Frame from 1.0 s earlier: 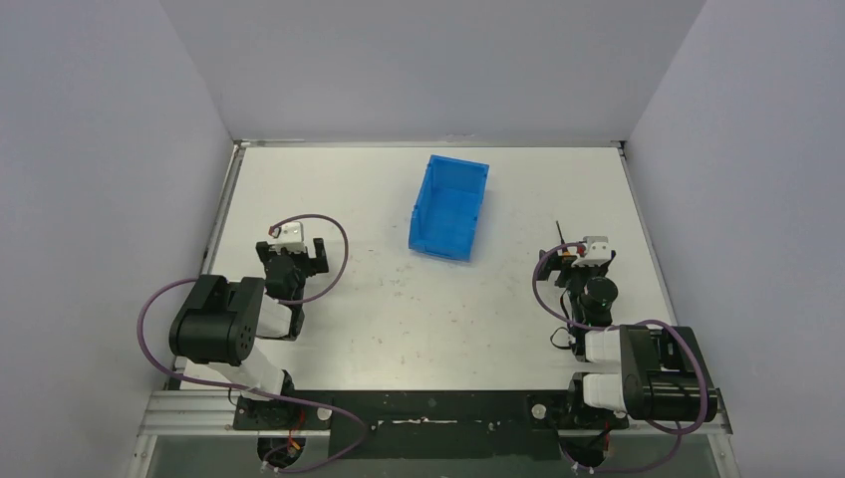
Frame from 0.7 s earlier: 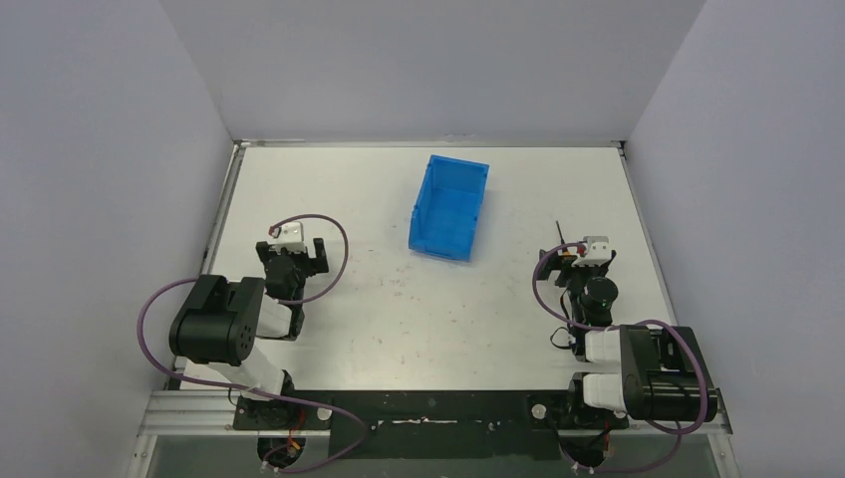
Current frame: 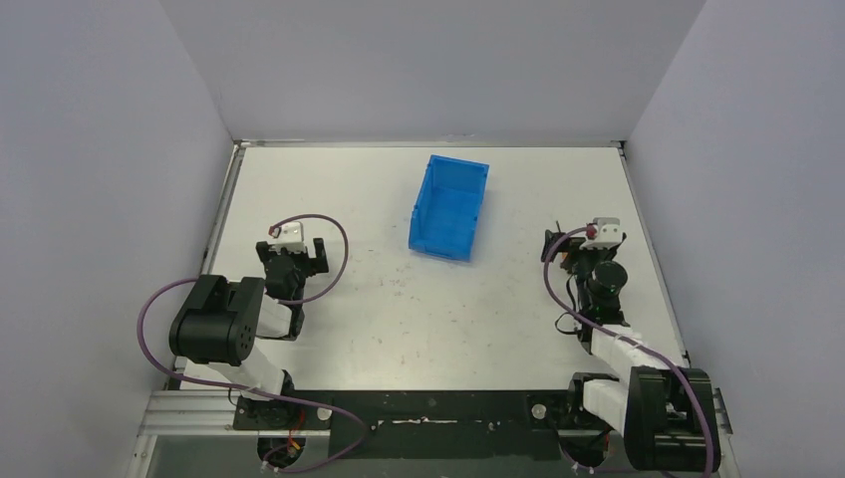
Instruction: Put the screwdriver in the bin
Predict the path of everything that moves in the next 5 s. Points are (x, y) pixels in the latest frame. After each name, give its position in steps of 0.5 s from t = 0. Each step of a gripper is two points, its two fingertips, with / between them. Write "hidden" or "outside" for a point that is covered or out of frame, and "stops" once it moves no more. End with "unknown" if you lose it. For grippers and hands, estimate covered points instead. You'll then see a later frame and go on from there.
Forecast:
orange-handled screwdriver: (564, 248) (564, 248) (564, 248) (564, 248) (564, 248) (564, 247) (570, 234) (573, 213) (549, 193) (499, 166) (460, 164)
right gripper: (544, 260)/(605, 260) (551, 209)/(617, 209) (553, 215)/(616, 215) (545, 241)/(601, 241) (547, 253)/(589, 253) (559, 255)/(571, 255) (566, 242)/(576, 242) (567, 222)/(578, 222) (544, 206)/(555, 206) (494, 182)/(506, 182) (456, 183)/(467, 183)

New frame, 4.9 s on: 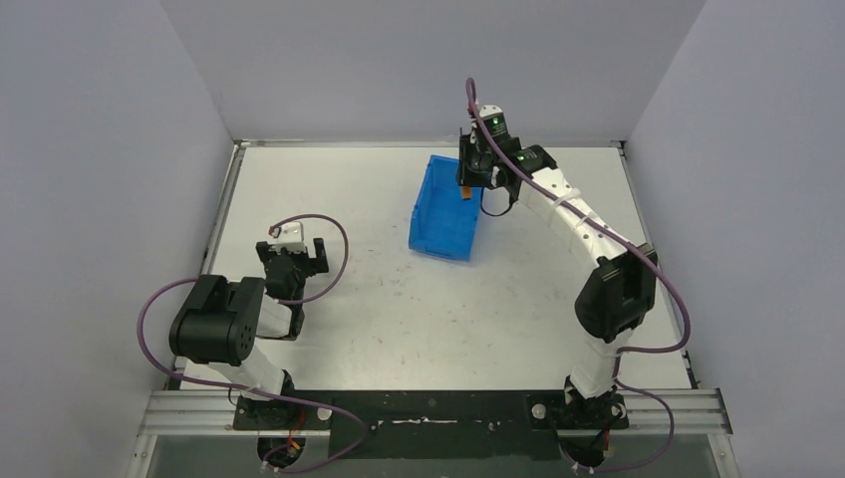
orange-handled screwdriver: (463, 164) (452, 166) (450, 186) (449, 210) (449, 218) stops
right gripper: (459, 182)/(471, 182) (445, 185)/(457, 186) (443, 200)/(454, 202) (442, 221)/(453, 222) (437, 219)/(459, 223) (427, 183)/(489, 191) (451, 183)/(514, 184) (532, 193)/(596, 193) (576, 200)/(641, 200) (577, 211)/(641, 213) (572, 212)/(625, 214)

